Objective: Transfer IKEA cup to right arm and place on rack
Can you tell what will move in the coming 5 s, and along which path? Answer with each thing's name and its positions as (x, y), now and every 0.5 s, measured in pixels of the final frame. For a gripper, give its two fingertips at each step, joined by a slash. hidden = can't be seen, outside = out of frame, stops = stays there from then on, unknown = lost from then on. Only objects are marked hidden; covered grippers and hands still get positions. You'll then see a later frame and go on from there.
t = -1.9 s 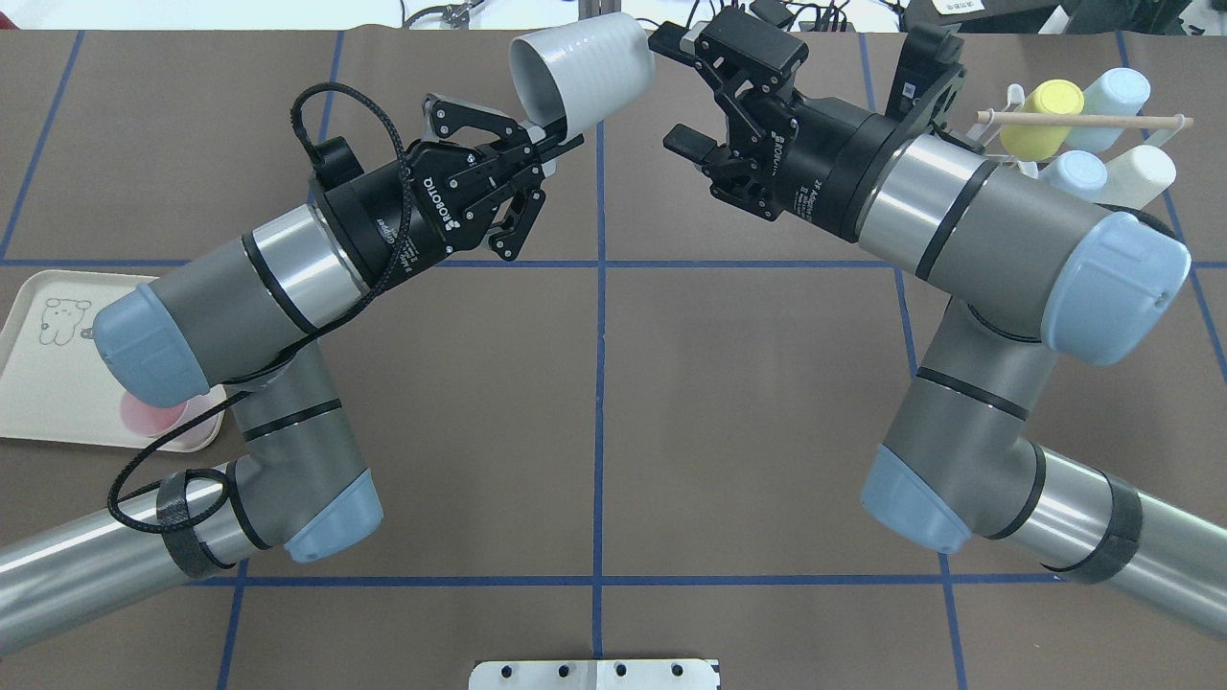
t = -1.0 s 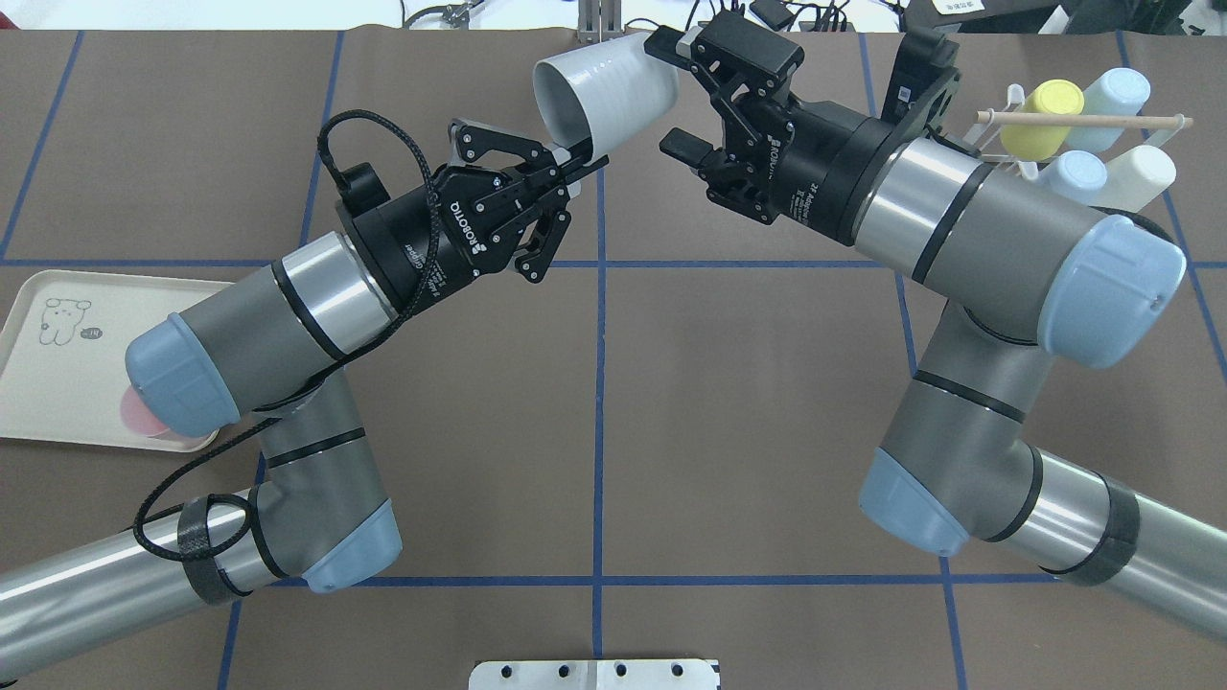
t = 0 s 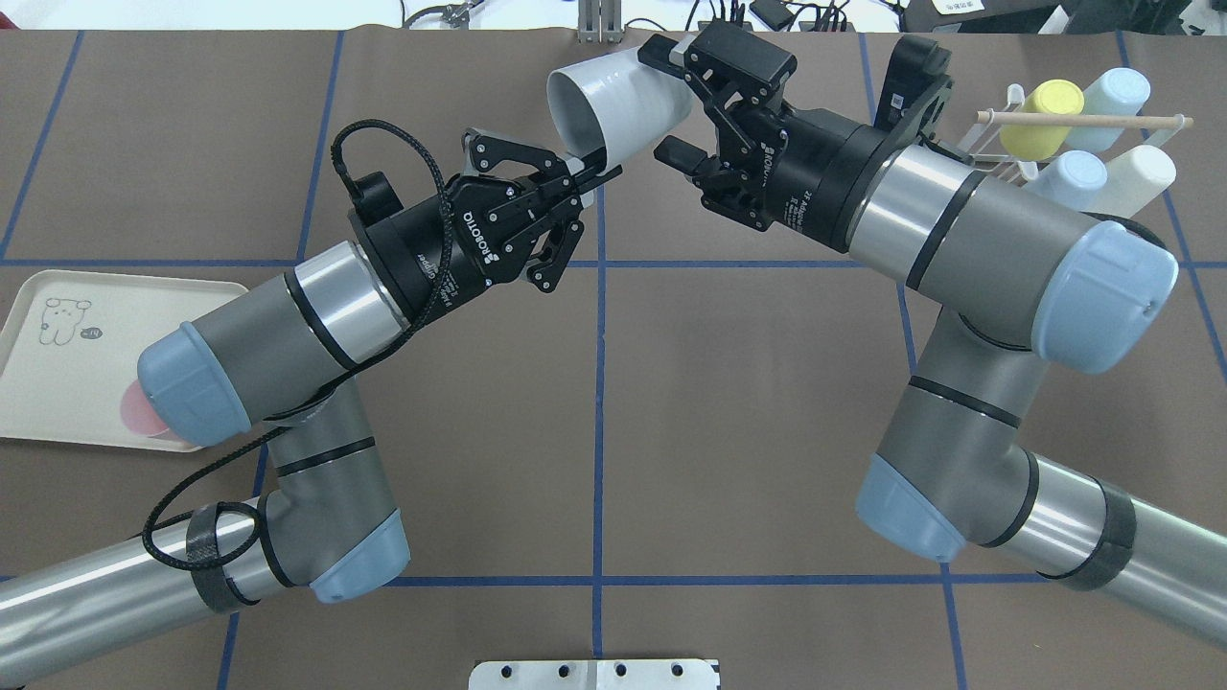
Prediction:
grey cup: (619, 102) (629, 114) (638, 124) (642, 126) (645, 124) (666, 112) (725, 78) (799, 36) (877, 27) (1004, 52) (1022, 76)
robot's left gripper: (619, 160)/(618, 157) (630, 176)/(628, 173) (635, 179)/(634, 176) (639, 185)/(637, 180) (643, 214)/(622, 153) (635, 236)/(597, 133) (626, 233)/(589, 130) (623, 230)/(590, 128) (604, 228)/(588, 139) (591, 207)/(603, 126) (566, 193)/(599, 125)
robot's right gripper: (645, 53)/(659, 143) (643, 56)/(657, 146) (642, 58)/(656, 148) (638, 64)/(651, 141) (643, 64)/(652, 131) (652, 53)/(661, 120) (693, 21)/(706, 82) outside/(829, 33) outside/(958, 5) (1007, 15)/(1071, 32) (1067, 76)/(1136, 84)

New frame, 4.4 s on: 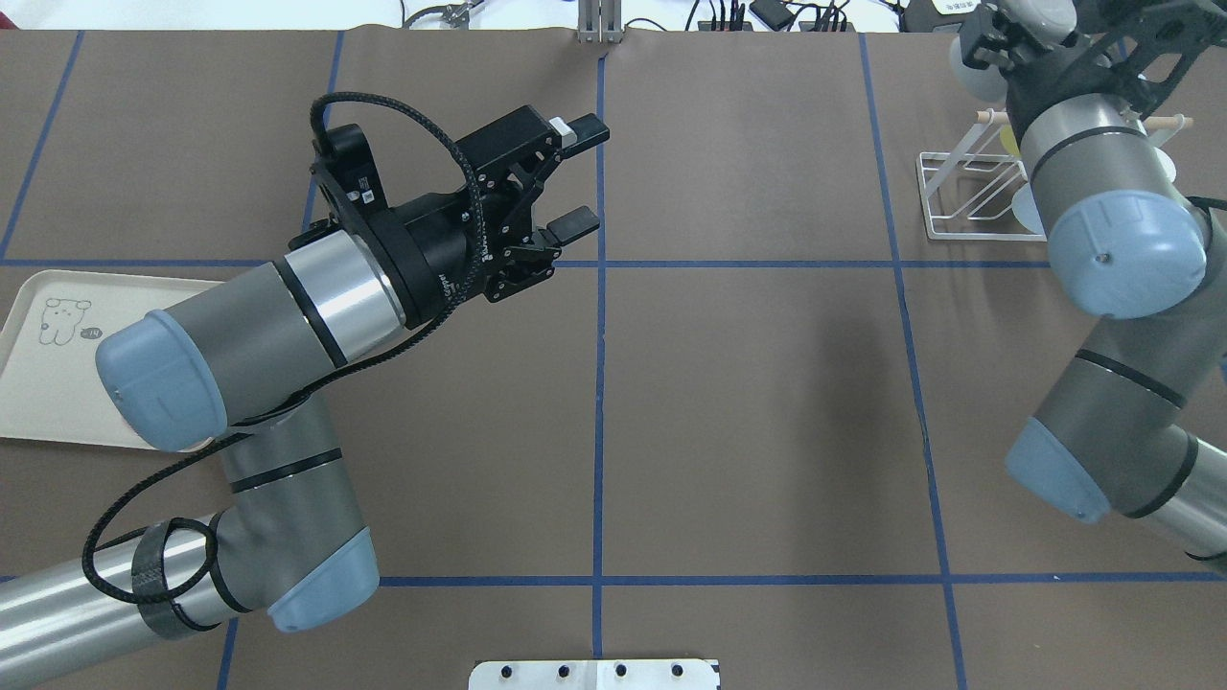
grey cup: (1001, 48) (1019, 71) (1037, 95) (1054, 117) (1045, 127) (1037, 136) (1031, 142) (1022, 156) (1011, 173) (1005, 182) (1005, 182)
robot's left gripper: (595, 211)/(601, 129) (569, 194)/(600, 125) (561, 192)/(598, 128) (558, 195)/(595, 131) (556, 196)/(592, 133) (553, 201)/(589, 138) (552, 202)/(589, 139) (552, 201)/(589, 139) (552, 202)/(589, 140) (490, 198)/(537, 145) (353, 215)/(422, 202)
robot's right gripper: outside/(1049, 19) (1060, 68)/(1129, 77) (1058, 98)/(1126, 105) (1024, 107)/(1088, 112) (1013, 116)/(1077, 121) (1010, 126)/(1072, 131) (1007, 133)/(1070, 137) (990, 140)/(1071, 147) (977, 134)/(1059, 140) (979, 111)/(1071, 111) (957, 133)/(1054, 129)

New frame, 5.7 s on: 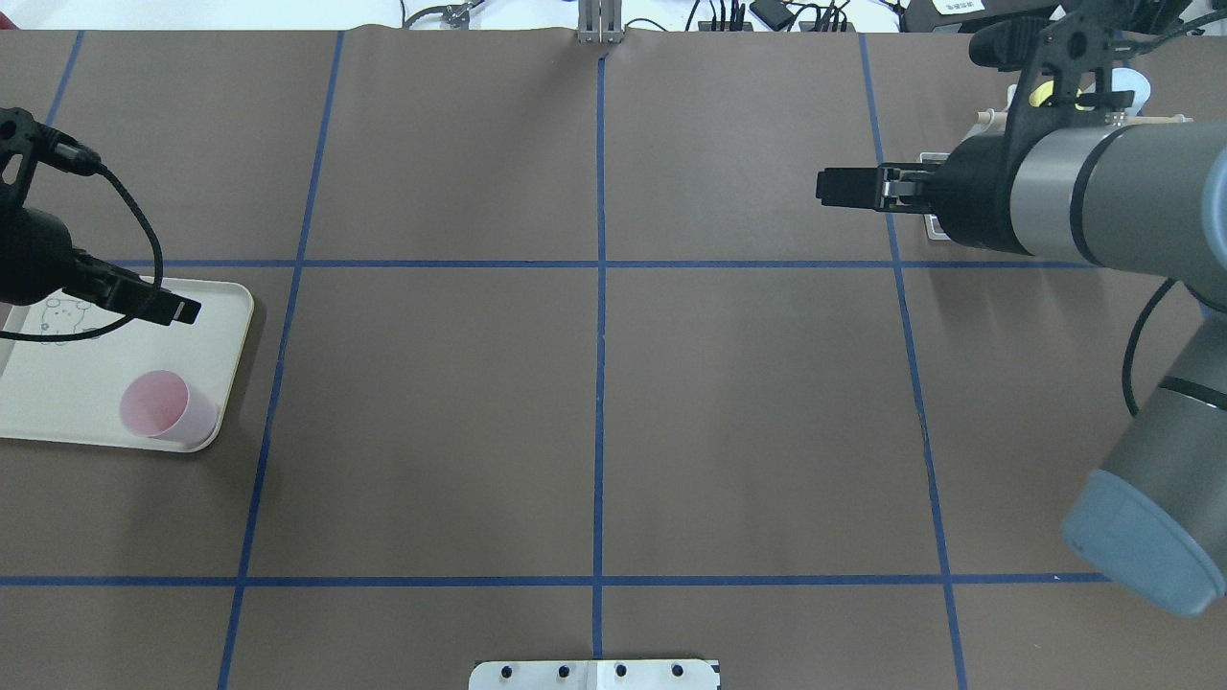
robot's left gripper: (134, 280)/(199, 311) (99, 311)/(158, 349) (87, 321)/(142, 363) (88, 329)/(143, 368) (91, 332)/(146, 370) (95, 344)/(149, 382) (101, 352)/(154, 390) (110, 361)/(161, 400) (130, 378)/(159, 401) (140, 386)/(158, 400) (144, 390)/(152, 397)
robot's right gripper: (825, 186)/(910, 186) (706, 137)/(789, 165) (627, 81)/(697, 138) stops

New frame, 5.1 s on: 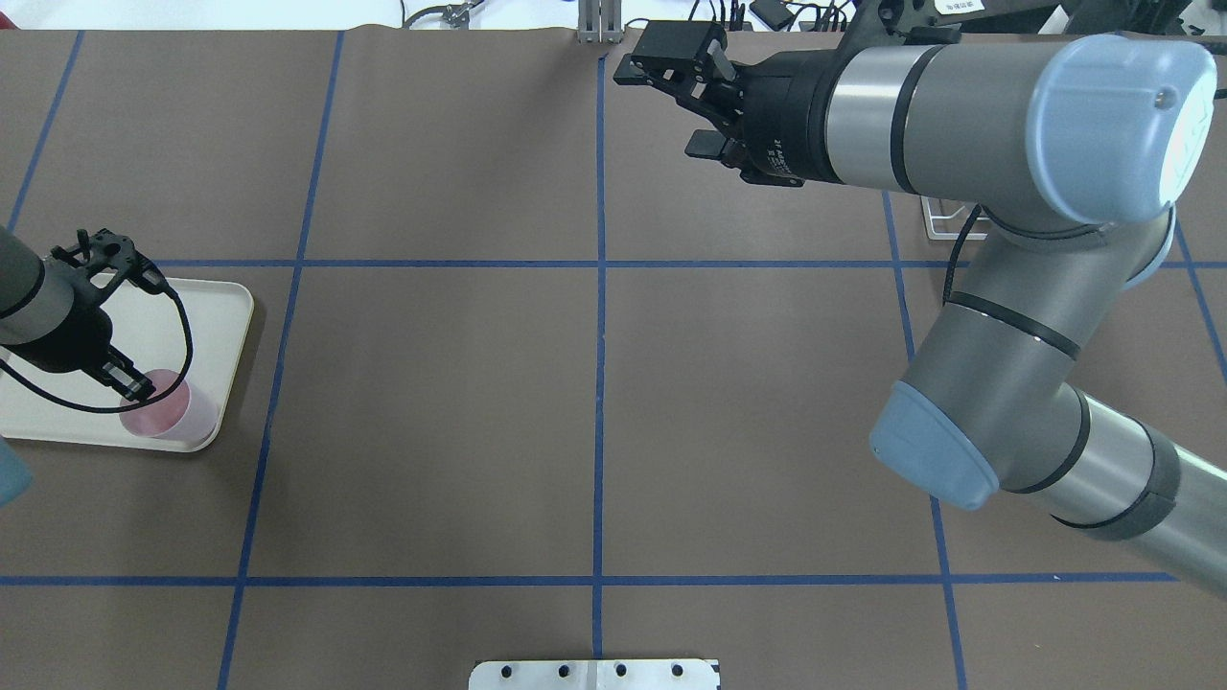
pink cup: (167, 406) (110, 369) (91, 275) (171, 186) (257, 98) (311, 49) (355, 32) (393, 38) (438, 78) (479, 86) (531, 89)
robot's left gripper: (147, 393)/(148, 394) (91, 366)/(92, 367) (59, 255)/(61, 256) (148, 158)/(150, 158) (234, 117)/(235, 116) (298, 85)/(299, 83) (349, 66)/(349, 64) (401, 93)/(399, 91) (448, 132)/(447, 130) (499, 138)/(497, 136) (543, 136)/(542, 134)
robot's right gripper: (624, 75)/(689, 142) (625, 71)/(690, 140) (623, 69)/(688, 139) (623, 67)/(688, 137) (624, 65)/(688, 136) (622, 52)/(683, 131) (615, 2)/(657, 101) outside/(633, 93) (593, 15)/(611, 115) (577, 47)/(600, 140) (574, 59)/(603, 143)

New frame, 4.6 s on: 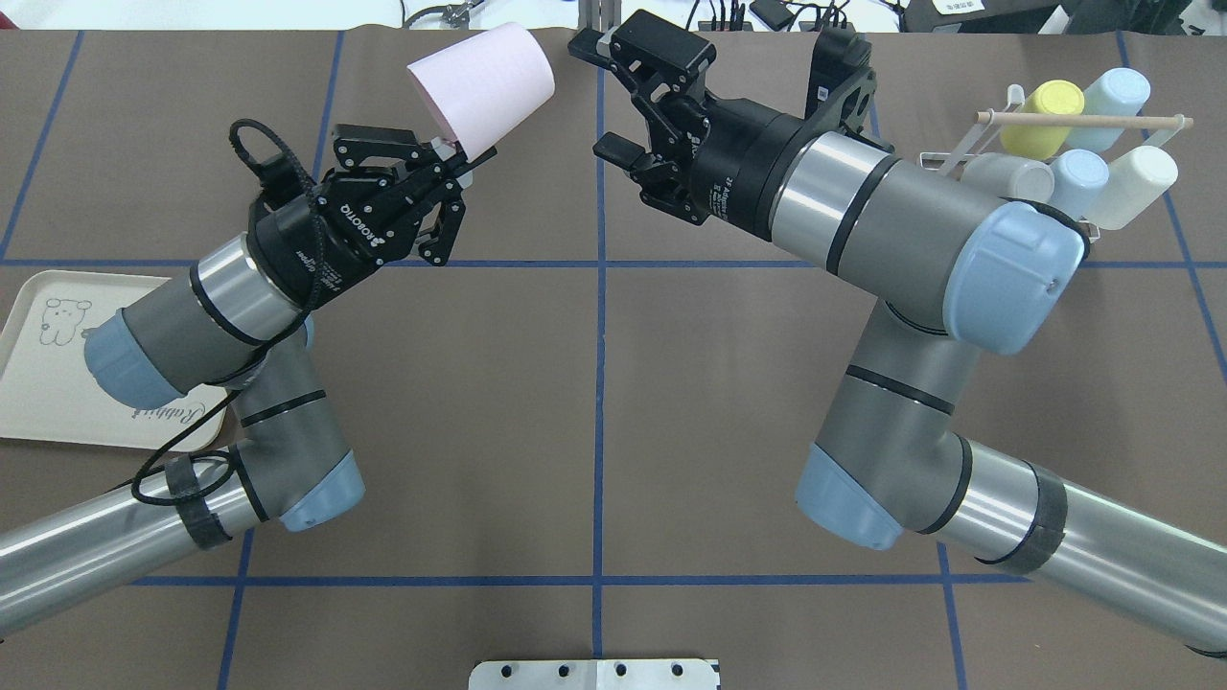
pink cup: (483, 86) (537, 90) (563, 105) (576, 114) (584, 116) (588, 118) (589, 119) (590, 119) (591, 119) (591, 121) (606, 107)
robot's left gripper: (506, 137)/(505, 135) (545, 137)/(544, 135) (560, 150)/(559, 148) (580, 161)/(579, 159) (585, 159)/(584, 157) (592, 167)/(591, 165) (593, 167)/(592, 165) (594, 168)/(593, 167) (594, 168)/(593, 166) (597, 173)/(595, 168) (600, 208)/(566, 139)
robot's right gripper: (576, 49)/(600, 141) (574, 59)/(604, 142) (580, 47)/(610, 130) (583, 48)/(612, 131) (582, 50)/(612, 132) (582, 51)/(612, 132) (583, 50)/(612, 132) (583, 49)/(613, 131) (583, 50)/(612, 130) (583, 57)/(605, 116) (591, 46)/(611, 106)

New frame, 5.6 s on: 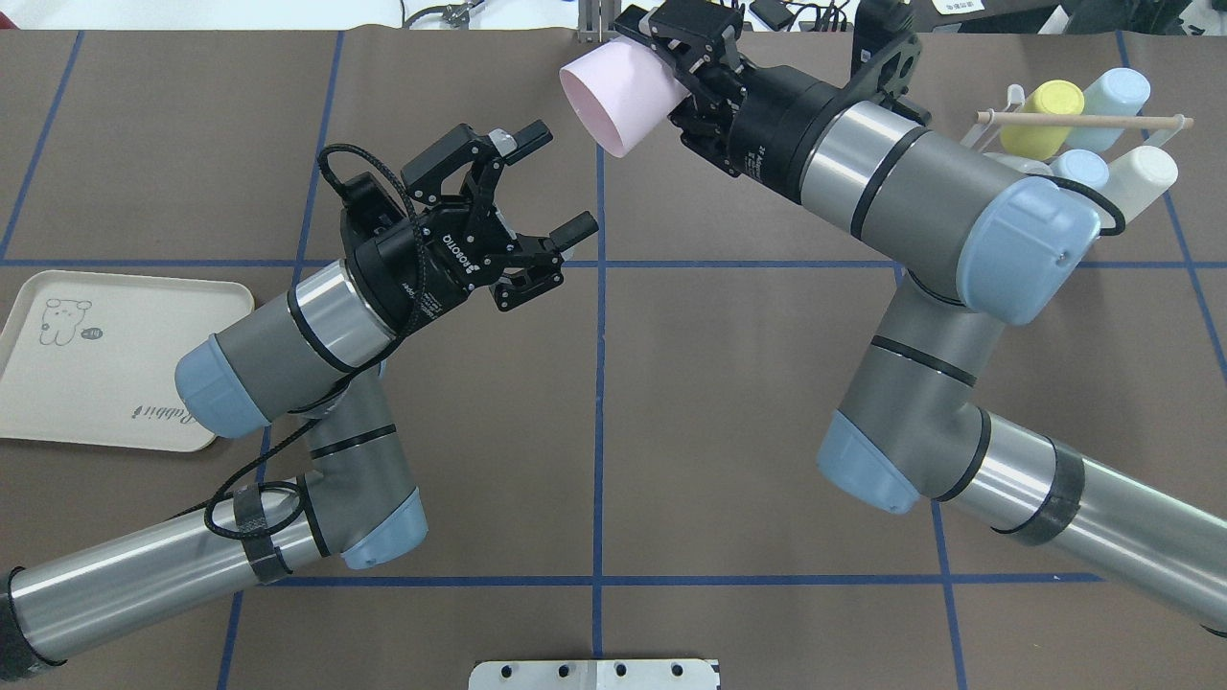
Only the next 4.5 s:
pink cup: (627, 90) (749, 56) (850, 20) (928, 11) (986, 10) (1011, 13) (1010, 26) (1007, 41) (1009, 50) (1012, 57)
robot's left gripper: (594, 214)/(551, 132) (576, 207)/(533, 126) (553, 196)/(517, 125) (532, 178)/(515, 113) (443, 162)/(461, 115) (274, 137)/(321, 127) (195, 127)/(246, 128) stops
robot's right gripper: (626, 21)/(645, 82) outside/(762, 47) outside outside outside outside outside outside/(1056, 5) (1002, 7)/(1060, 12) (997, 23)/(1054, 26)

